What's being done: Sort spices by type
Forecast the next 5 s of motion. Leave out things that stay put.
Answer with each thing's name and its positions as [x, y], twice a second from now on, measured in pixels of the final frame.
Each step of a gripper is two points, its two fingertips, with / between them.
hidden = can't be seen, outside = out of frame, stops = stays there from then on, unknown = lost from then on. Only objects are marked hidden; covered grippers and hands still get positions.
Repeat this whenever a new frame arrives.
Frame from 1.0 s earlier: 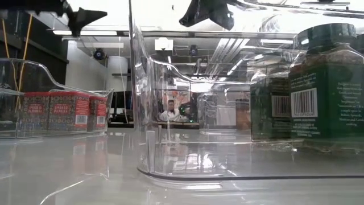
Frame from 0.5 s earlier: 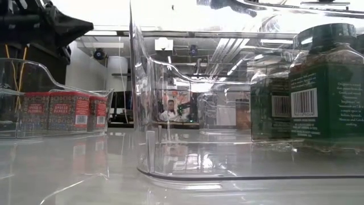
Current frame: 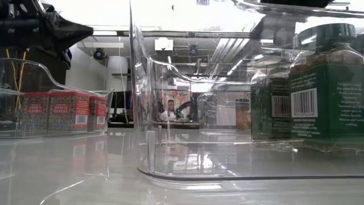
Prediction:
robot's left gripper: [94, 32]/[94, 32] [94, 33]/[94, 33] [94, 33]/[94, 33] [94, 33]/[94, 33] [94, 36]/[94, 36] [94, 47]/[94, 47] [97, 52]/[97, 51] [92, 49]/[91, 49] stops
robot's right gripper: [250, 37]/[250, 37] [267, 39]/[267, 39] [277, 33]/[277, 33] [279, 75]/[279, 75] [282, 79]/[282, 79] [284, 49]/[284, 50] [284, 56]/[284, 56] stops

